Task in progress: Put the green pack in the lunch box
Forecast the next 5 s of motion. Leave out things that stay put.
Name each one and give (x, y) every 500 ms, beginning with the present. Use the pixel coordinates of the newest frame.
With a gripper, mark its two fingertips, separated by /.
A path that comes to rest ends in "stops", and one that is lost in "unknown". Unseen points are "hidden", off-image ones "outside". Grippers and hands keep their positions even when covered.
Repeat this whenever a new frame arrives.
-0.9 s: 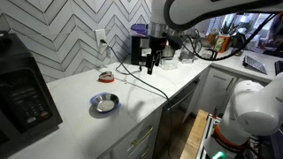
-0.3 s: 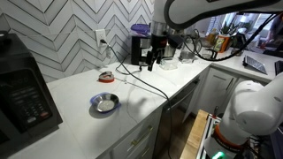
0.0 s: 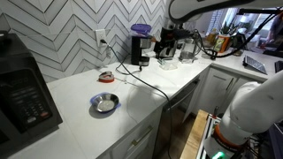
small green pack: (161, 62) (161, 62) (161, 62) (161, 62) (161, 62) (161, 62) (161, 62) (161, 62) (163, 59) (167, 54) (171, 48)
gripper: (166, 55)/(157, 59) (176, 44)/(166, 47) (174, 43)/(164, 46) (175, 48)/(166, 50) (173, 50)/(164, 52) (172, 53)/(164, 56) (167, 57)/(160, 59) (164, 58)/(158, 59) (162, 59)/(160, 59) (162, 57)/(162, 57) (170, 46)/(170, 46)

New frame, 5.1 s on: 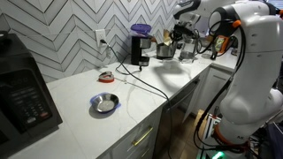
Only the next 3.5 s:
small green pack: (172, 47) (175, 49) (178, 50) (172, 52) (169, 56) (167, 57) (168, 59) (168, 63)
gripper: (172, 45)/(172, 44) (182, 42)/(182, 42) (180, 44)/(180, 44) (173, 46)/(173, 46) (170, 51)/(170, 51) (168, 52)/(168, 52) (170, 54)/(169, 54) (175, 53)/(170, 50)

